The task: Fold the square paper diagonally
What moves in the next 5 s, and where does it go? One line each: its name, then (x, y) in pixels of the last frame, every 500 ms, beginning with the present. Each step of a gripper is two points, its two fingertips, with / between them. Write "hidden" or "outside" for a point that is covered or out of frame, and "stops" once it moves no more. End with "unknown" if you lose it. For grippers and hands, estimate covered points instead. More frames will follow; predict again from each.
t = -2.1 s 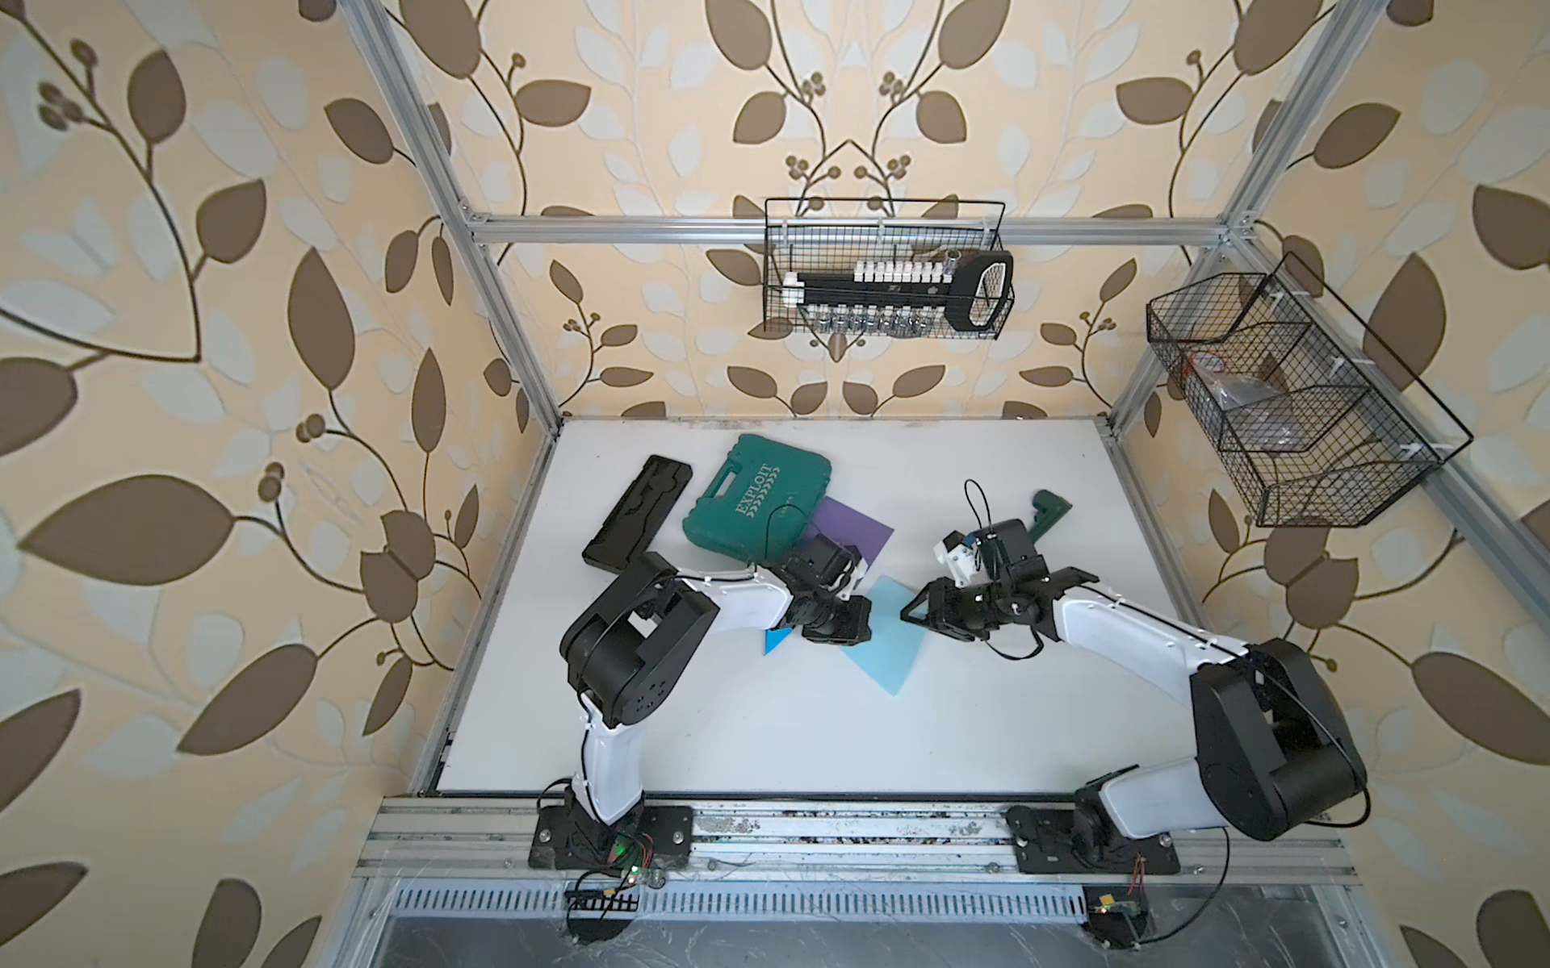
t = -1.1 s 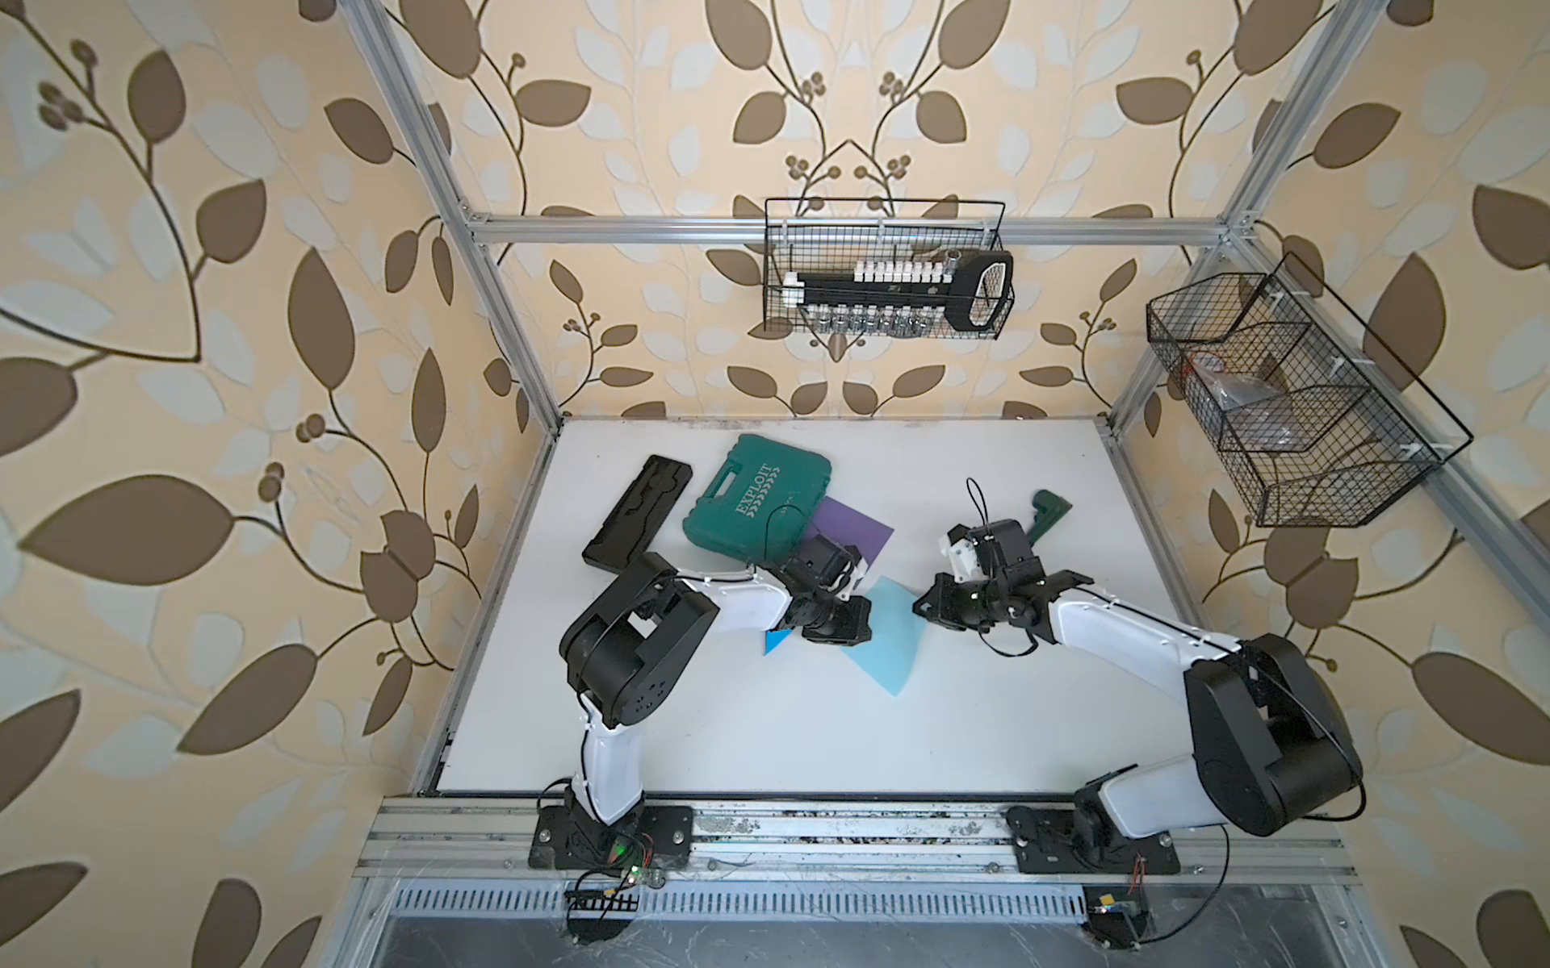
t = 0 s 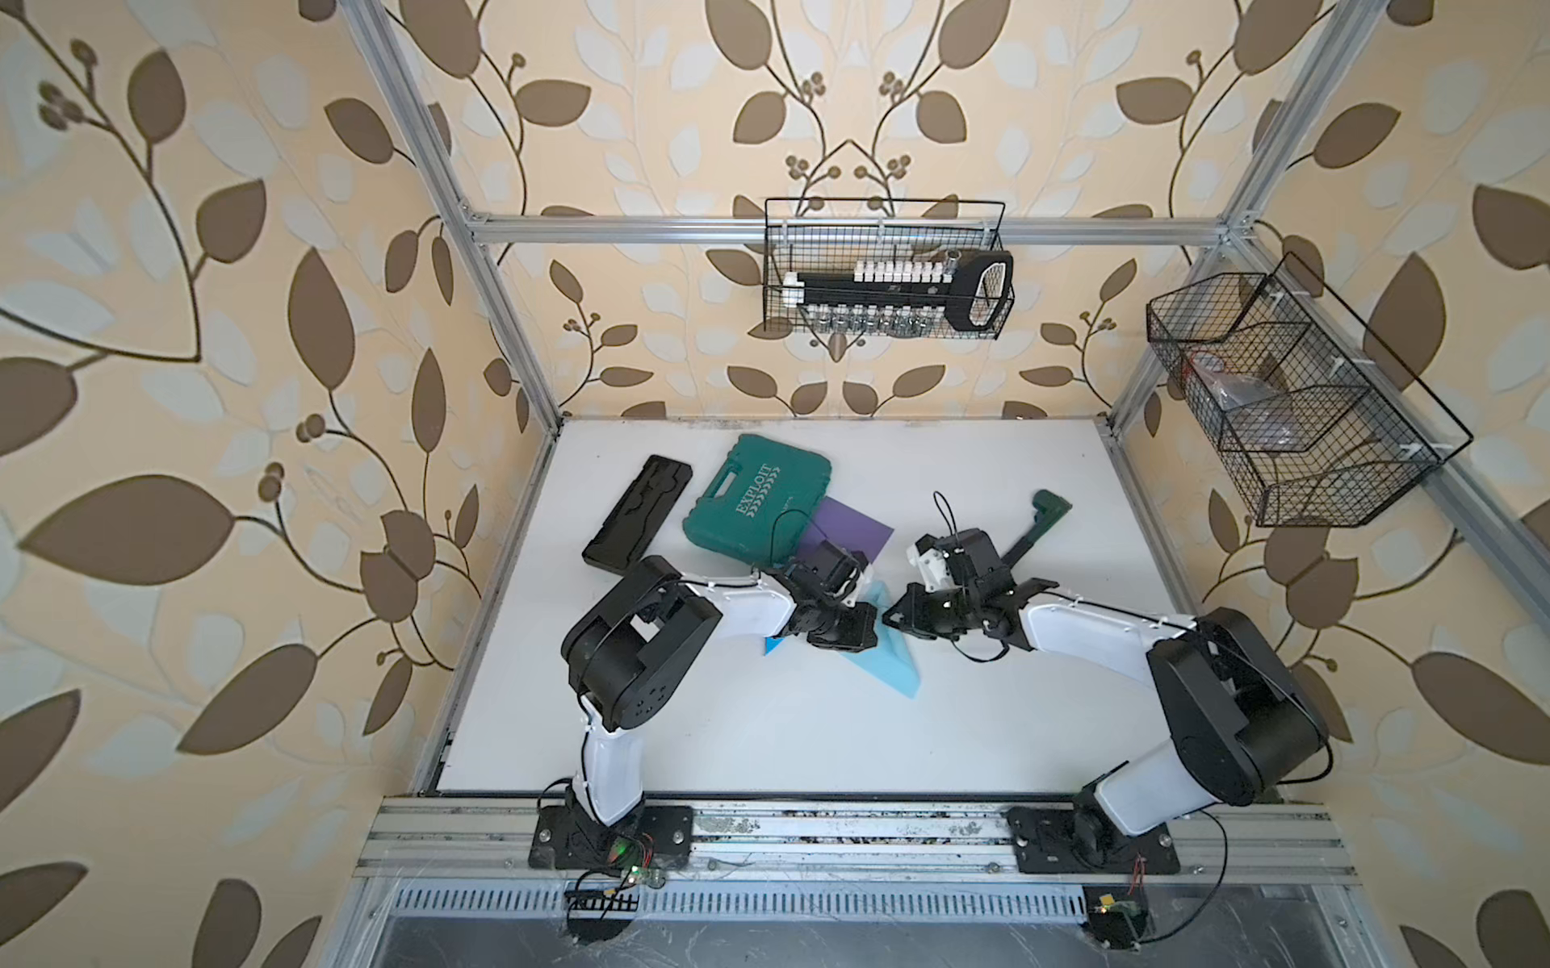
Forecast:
robot's left gripper: (875, 642)/(875, 642) (872, 644)/(873, 644) (865, 649)/(866, 649) (856, 644)/(857, 644) (854, 641)/(854, 641) stops
robot's right gripper: (884, 619)/(884, 620) (878, 628)/(879, 628) (899, 623)/(900, 623) (921, 614)/(921, 614) (921, 618)/(922, 618) (921, 618)/(922, 618) (887, 619)/(888, 619) (870, 634)/(871, 634) (863, 644)/(864, 644) (858, 639)/(862, 640) (846, 631)/(866, 631)

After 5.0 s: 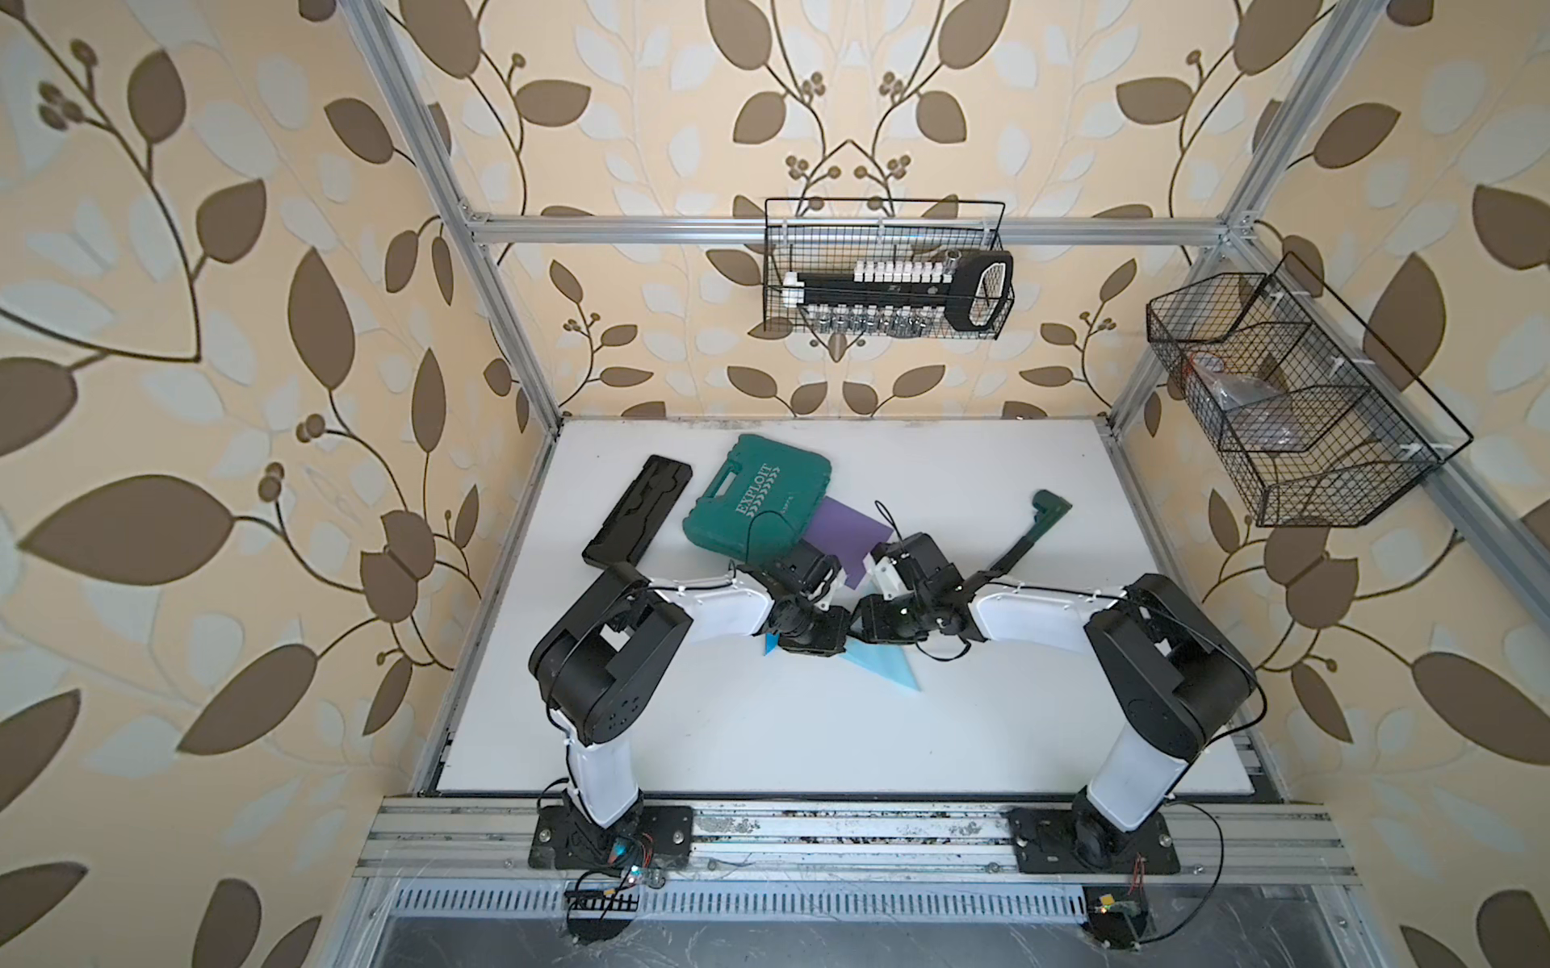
robot's right gripper: (846, 631)/(866, 631) (859, 639)/(861, 639) (859, 639)/(860, 639) (866, 636)/(867, 636) (880, 631)/(881, 631) (885, 634)/(886, 634) (898, 623)/(899, 624) (899, 621)/(899, 621) (883, 630)/(884, 630) (881, 621)/(882, 622) (876, 604)/(877, 604)

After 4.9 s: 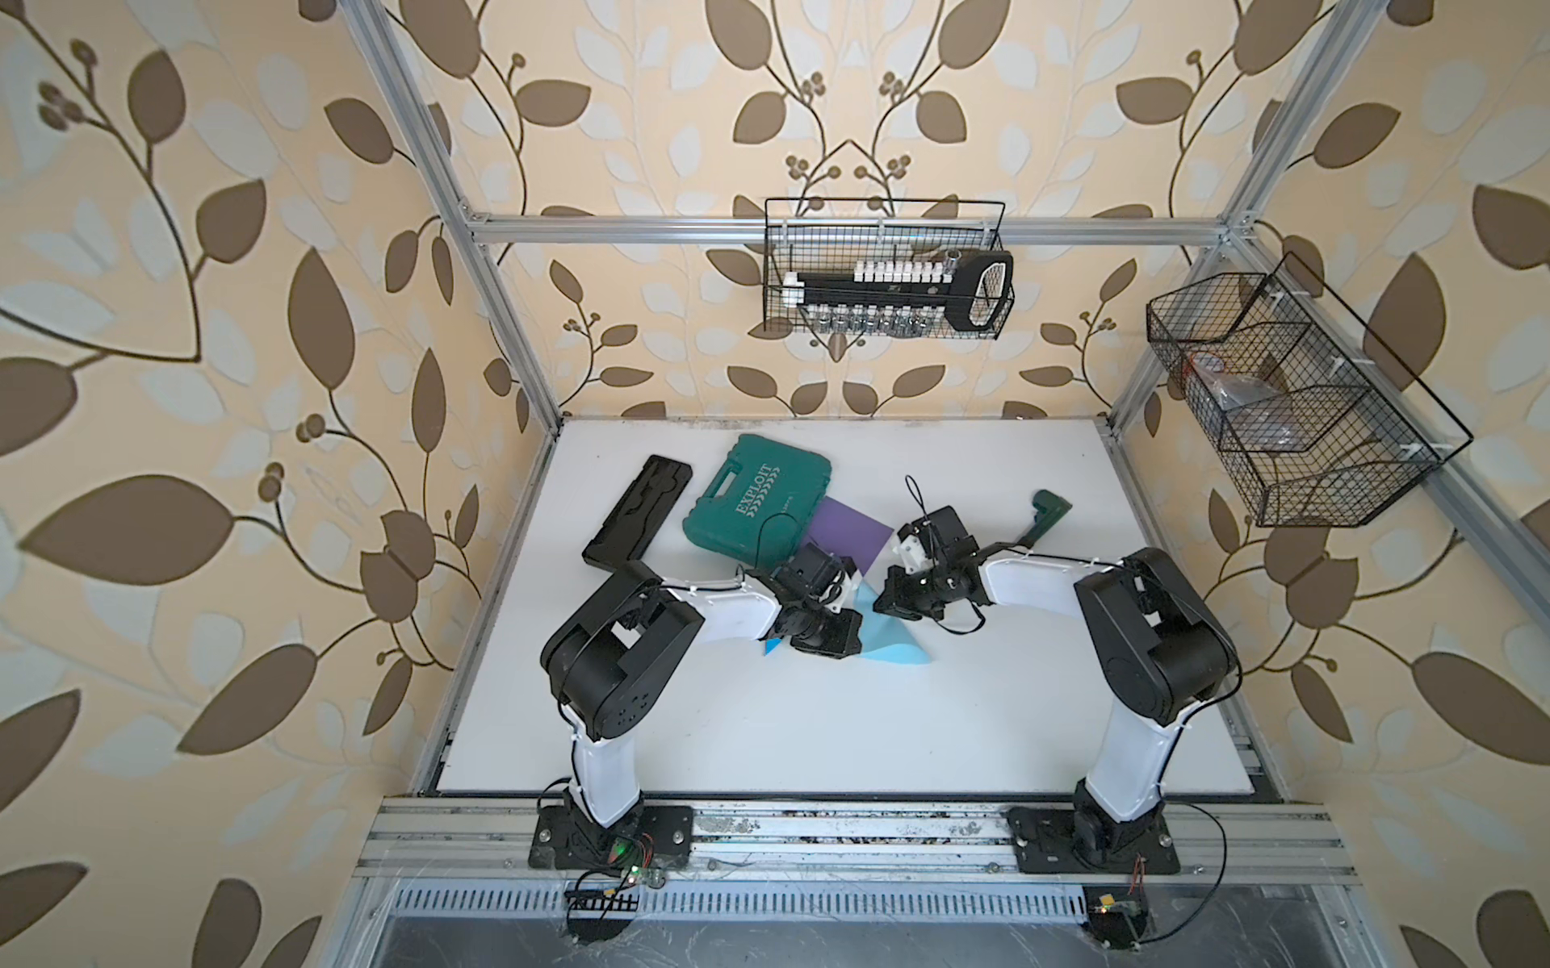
robot's left gripper: (858, 650)/(859, 650) (859, 648)/(860, 648) (859, 648)/(860, 648) (859, 648)/(861, 648) (859, 649)/(860, 649) (859, 649)/(860, 649) (853, 655)/(854, 655) (842, 641)/(843, 641) (873, 604)/(874, 604) (873, 635)/(873, 635) (870, 646)/(871, 646)

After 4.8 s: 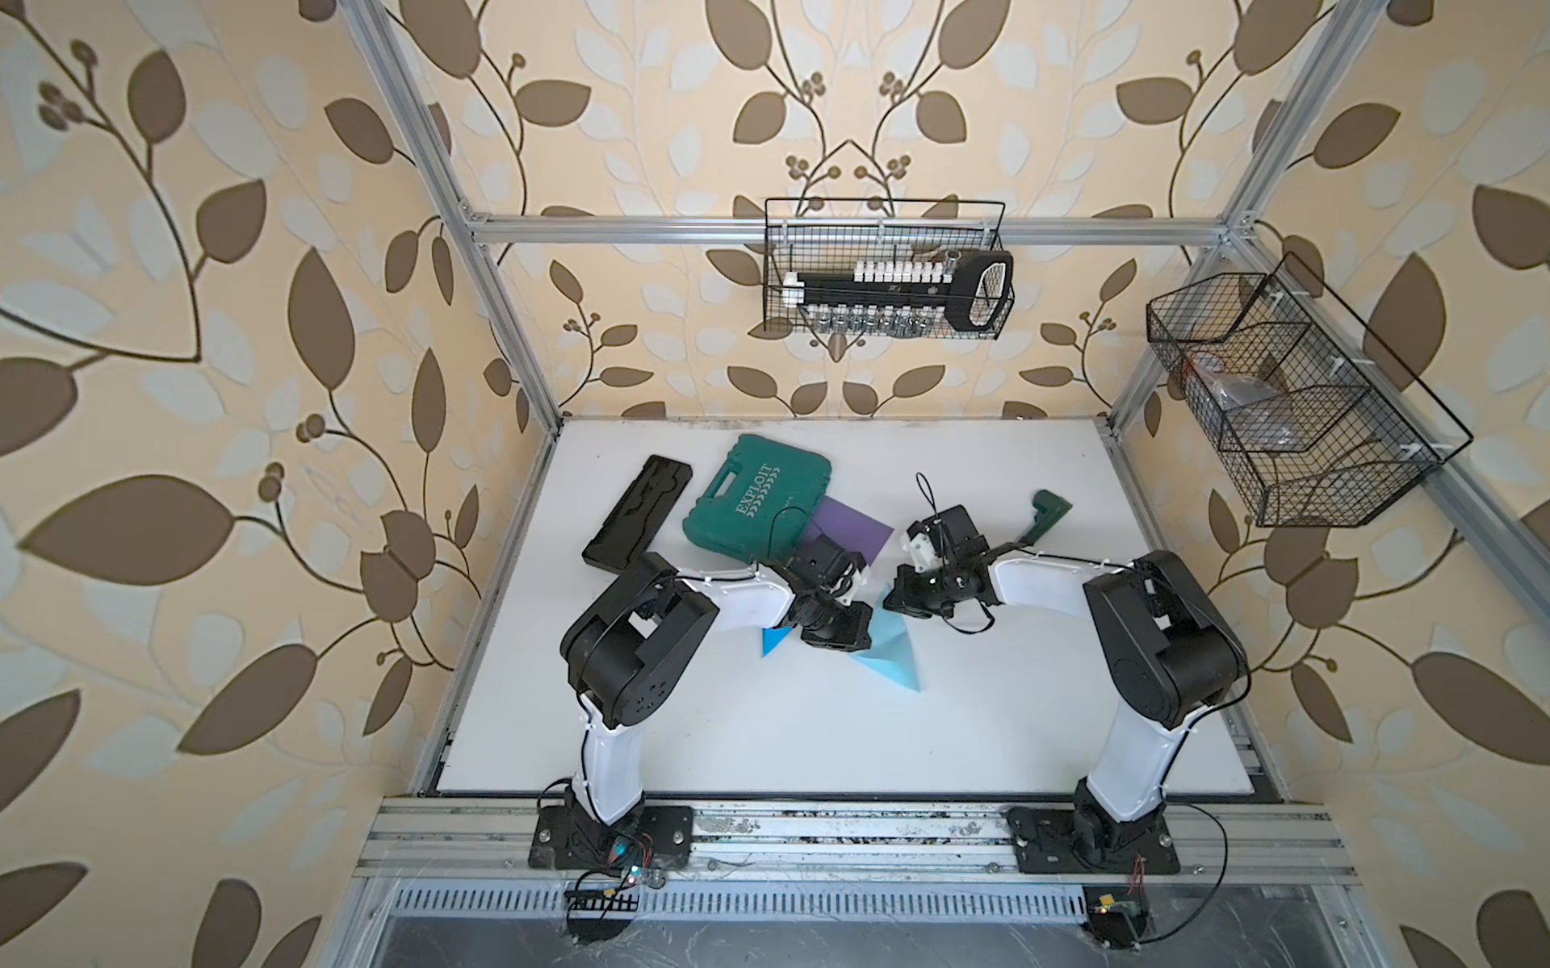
robot's right gripper: (885, 605)/(886, 605) (888, 603)/(889, 603) (891, 589)/(892, 589) (895, 571)/(896, 571) (891, 634)/(892, 634) (896, 646)/(897, 646) (914, 643)/(915, 643) (927, 644)/(927, 644) (897, 653)/(898, 654) (906, 660)/(907, 661) (925, 657)/(925, 658)

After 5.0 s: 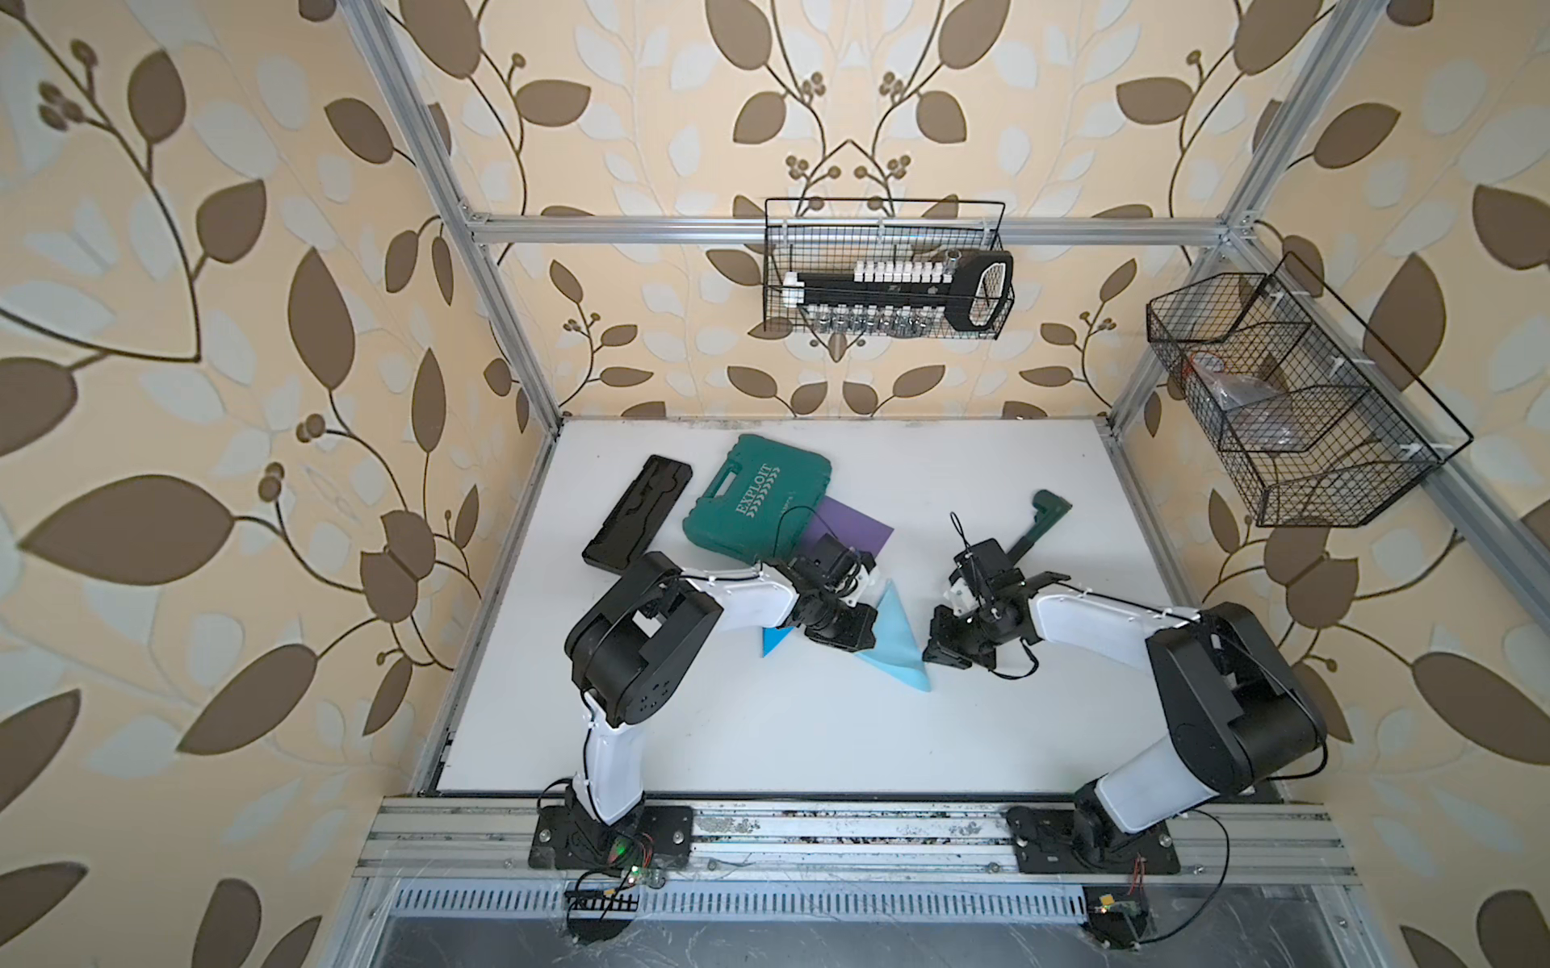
robot's right gripper: (925, 657)/(925, 658) (902, 654)/(903, 655) (906, 665)/(907, 665) (925, 665)/(926, 665) (926, 664)/(927, 664) (910, 674)/(911, 674) (919, 676)/(920, 676) (930, 684)/(931, 684) (936, 681)/(938, 681) (919, 685)/(921, 685) (926, 690)/(927, 691)

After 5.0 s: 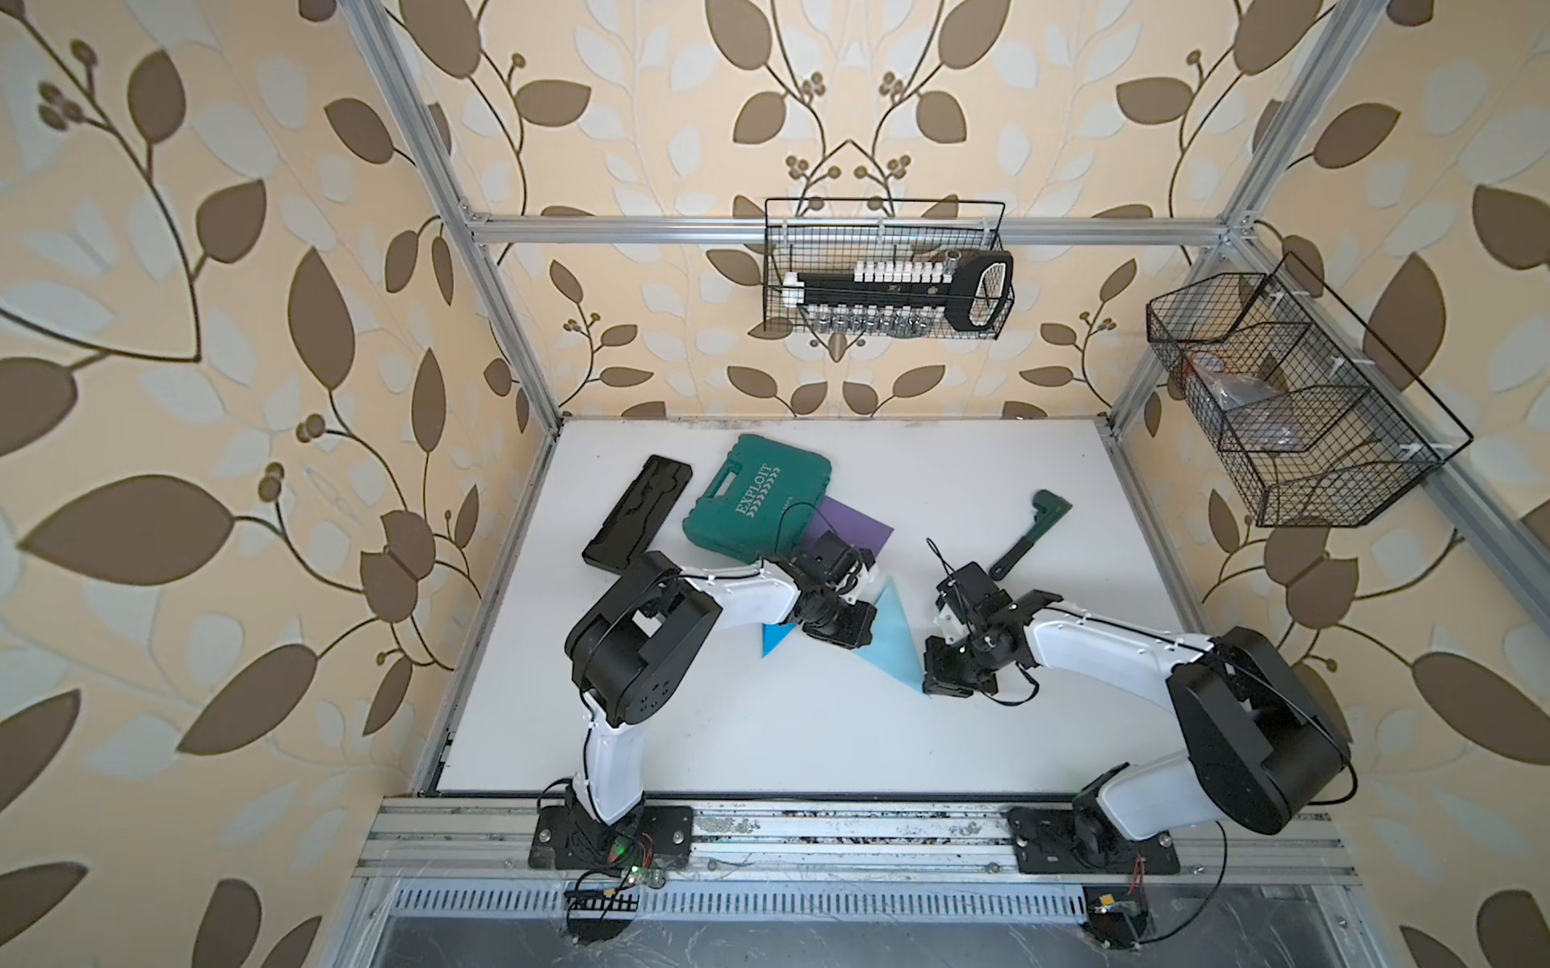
robot's left gripper: (866, 639)/(866, 639) (865, 638)/(866, 639) (859, 638)/(860, 639) (860, 643)/(861, 644) (861, 634)/(862, 634) (874, 623)/(875, 623) (885, 634)/(885, 634) (896, 631)/(897, 632) (902, 628)/(903, 628) (901, 611)/(902, 611) (896, 601)/(897, 601)
robot's right gripper: (926, 690)/(927, 691) (940, 697)/(942, 698) (917, 647)/(918, 648) (908, 644)/(909, 644) (904, 643)/(905, 644) (896, 644)/(897, 644) (893, 646)/(894, 646) (894, 646)/(894, 646) (900, 645)/(901, 646) stops

